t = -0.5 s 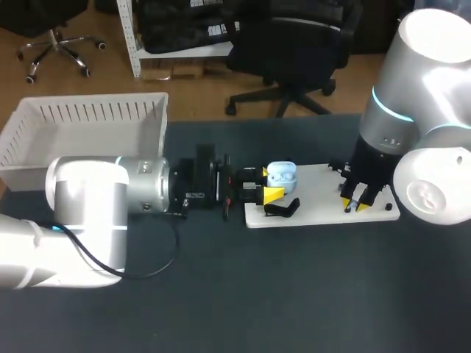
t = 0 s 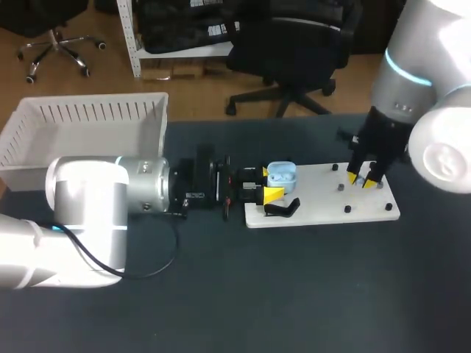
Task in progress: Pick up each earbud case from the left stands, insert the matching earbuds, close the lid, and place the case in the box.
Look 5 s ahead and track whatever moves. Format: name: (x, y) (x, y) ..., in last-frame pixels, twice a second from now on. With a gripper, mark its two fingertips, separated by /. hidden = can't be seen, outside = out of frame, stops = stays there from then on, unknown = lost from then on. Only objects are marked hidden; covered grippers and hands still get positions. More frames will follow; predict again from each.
light blue earbud: (360, 180) (348, 163) (337, 146) (300, 156) (278, 166) (277, 168) stops
robot's right gripper: (357, 185)/(365, 188) (344, 152)/(354, 155) (335, 150)/(344, 153) (299, 160)/(308, 160) (277, 169)/(287, 169) (272, 176)/(281, 175) stops

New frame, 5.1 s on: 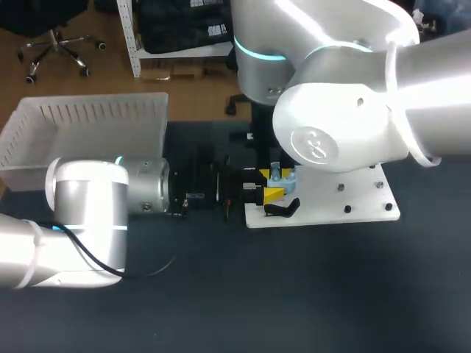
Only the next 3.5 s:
light blue earbud case: (282, 177) (282, 177) (282, 177) (282, 177) (282, 178) (282, 181) (261, 170) (240, 157)
robot's left gripper: (282, 179)/(283, 189) (282, 180)/(283, 189) (282, 179)/(283, 189) (282, 179)/(283, 189) (282, 179)/(283, 189) (282, 179)/(283, 189) (282, 179)/(282, 189) (220, 147)/(222, 156)
robot's right gripper: (273, 176)/(282, 176) (274, 176)/(283, 176) (266, 174)/(287, 173) (277, 146)/(325, 151) (292, 157)/(340, 163) (291, 174)/(340, 179) (308, 147)/(358, 160) (334, 158)/(384, 176)

